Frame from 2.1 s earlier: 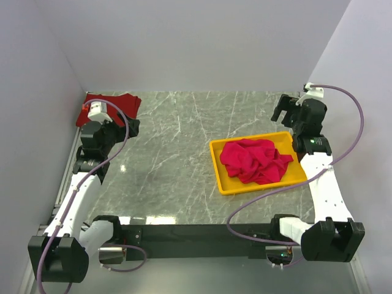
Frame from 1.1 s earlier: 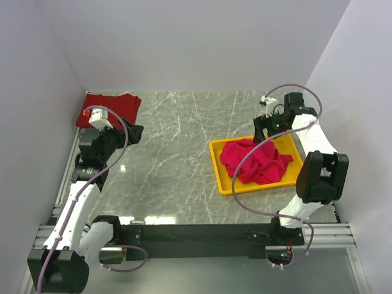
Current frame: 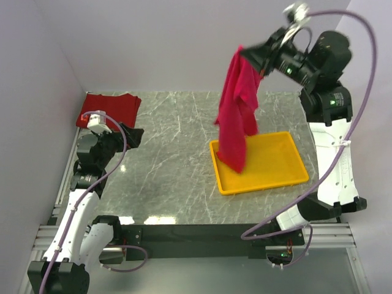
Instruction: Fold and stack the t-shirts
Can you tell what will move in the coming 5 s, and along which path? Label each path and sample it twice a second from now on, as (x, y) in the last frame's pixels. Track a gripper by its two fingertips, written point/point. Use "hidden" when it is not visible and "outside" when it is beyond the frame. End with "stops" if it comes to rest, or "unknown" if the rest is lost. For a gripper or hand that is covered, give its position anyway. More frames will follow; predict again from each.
bright pink t-shirt: (238, 109) (211, 104) (197, 162) (192, 167) stops
yellow plastic tray: (258, 162) (258, 162) (258, 162) (258, 162) (258, 162) (263, 160) (271, 143) (265, 112) (269, 105) (272, 99) (272, 101)
robot's left gripper: (125, 132)/(142, 129) (122, 132)/(139, 129) (120, 136)/(138, 132) (120, 138)/(138, 134) (123, 138)/(141, 135) (123, 142)/(140, 138) stops
robot's right gripper: (240, 50)/(240, 50) (227, 10)/(227, 10) (182, 109)/(190, 100) (229, 162)/(233, 147) (238, 197)/(235, 181) (242, 191)/(241, 185) (253, 162)/(253, 161) (247, 132)/(247, 131) (254, 122)/(254, 121) (255, 123)/(255, 118) (257, 125)/(257, 115)

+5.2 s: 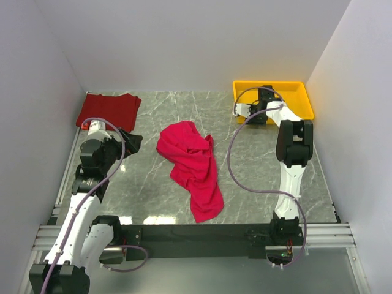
bright pink t-shirt: (192, 167) (192, 167) (192, 167) (192, 167) (192, 167) (192, 167) (192, 167) (192, 167) (192, 167) (194, 161) (195, 157)
yellow plastic tray: (273, 102) (277, 103) (282, 105) (285, 107) (284, 112) (283, 117) stops
robot's left gripper: (125, 142)/(141, 136) (124, 142)/(140, 136) (126, 143)/(141, 138) (126, 143)/(142, 138) (126, 144)/(142, 138) (126, 144)/(142, 138) (129, 145)/(144, 140) (146, 141)/(161, 136) (149, 140)/(165, 137) stops
robot's right gripper: (258, 124)/(258, 115) (260, 129)/(260, 127) (252, 123)/(253, 122) (251, 117)/(254, 115) (251, 118)/(258, 114) (251, 119)/(259, 115) (245, 101)/(256, 93) (210, 145)/(215, 138) (200, 147)/(207, 145) (200, 131)/(200, 131) (200, 96)/(200, 96)

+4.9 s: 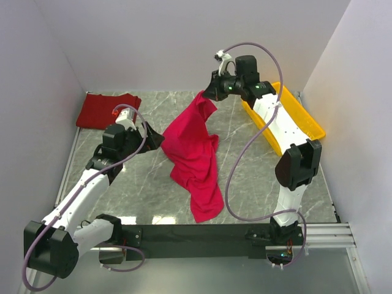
bright pink t-shirt: (195, 157) (194, 159) (193, 161) (192, 160) (189, 159) (189, 153) (191, 139) (190, 135) (186, 137) (190, 145) (196, 148)
robot's left gripper: (147, 141)/(164, 138) (164, 129)/(180, 130) (177, 115)/(191, 119) (180, 111)/(180, 111) (160, 110)/(160, 110) (147, 112)/(147, 112) (132, 116)/(132, 116) (133, 111)/(133, 111) (110, 103)/(110, 103) (147, 115)/(147, 115) (154, 114)/(154, 114)
robot's right gripper: (202, 96)/(202, 96) (195, 98)/(195, 98) (186, 107)/(186, 107) (194, 111)/(199, 106) (211, 166)/(219, 161) (210, 164)/(210, 164) (240, 117)/(240, 117) (243, 117)/(243, 117) (249, 115)/(249, 115) (249, 124)/(249, 124) (245, 116)/(245, 116)

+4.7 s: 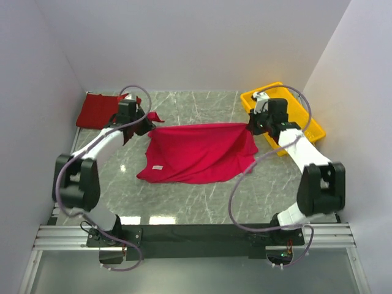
bright pink t-shirt: (197, 152) (195, 144) (193, 136) (192, 133) (192, 133) (191, 133) (190, 133) (188, 131) (183, 130) stops
robot's left gripper: (154, 126)/(154, 126) (152, 103)/(152, 103) (141, 94)/(154, 88) (140, 158)/(152, 151) (142, 166)/(153, 158) (150, 161)/(150, 161) (152, 150)/(152, 150) (144, 142)/(144, 142) (142, 134)/(142, 134) (143, 137)/(143, 137) (144, 140)/(144, 140)
robot's right gripper: (248, 127)/(248, 127) (243, 107)/(243, 107) (237, 113)/(248, 107) (246, 153)/(252, 144) (246, 155)/(252, 148) (246, 159)/(252, 153) (245, 151)/(249, 148) (247, 130)/(247, 130) (242, 125)/(249, 123) (234, 118)/(242, 112) (235, 124)/(240, 118)

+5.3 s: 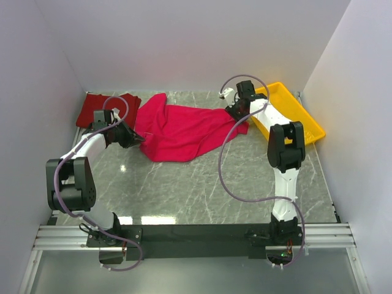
bright pink t-shirt: (183, 130) (183, 130) (187, 136) (188, 141) (186, 146) (186, 148) (186, 148) (188, 152) (188, 159) (187, 164) (187, 164)
robot's left gripper: (144, 140)/(144, 140) (144, 140)/(144, 140) (138, 139)/(138, 139) (131, 151)/(132, 150) (117, 161)/(125, 152) (129, 187)/(138, 178) (136, 176)/(136, 176) (139, 183)/(139, 183) (135, 182)/(135, 182) (120, 178)/(130, 166) (124, 145)/(133, 136)
robot's right gripper: (237, 123)/(241, 118) (242, 121)/(242, 121) (253, 136)/(253, 136) (265, 144)/(265, 144) (261, 165)/(261, 165) (258, 163)/(258, 163) (259, 163)/(259, 163) (269, 172)/(269, 172) (274, 178)/(274, 178) (263, 156)/(267, 150) (250, 144)/(254, 142)

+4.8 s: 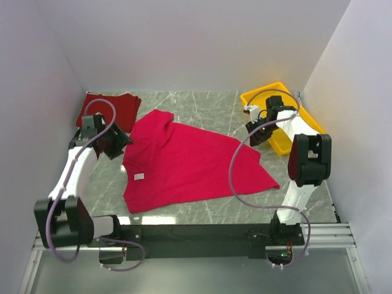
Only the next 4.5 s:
robot's left gripper: (123, 151)/(133, 142) (123, 141)/(132, 133) (121, 141)/(131, 133) (121, 145)/(131, 136) (123, 146)/(132, 138) (124, 148)/(133, 140) (125, 149)/(134, 140) stops
robot's right gripper: (250, 146)/(255, 143) (247, 148)/(251, 146) (250, 151)/(250, 151) (254, 128)/(254, 128) (250, 141)/(250, 141) (244, 164)/(246, 158) (241, 149)/(245, 146) (242, 156)/(246, 154) (239, 156)/(240, 156) (230, 180)/(232, 172)

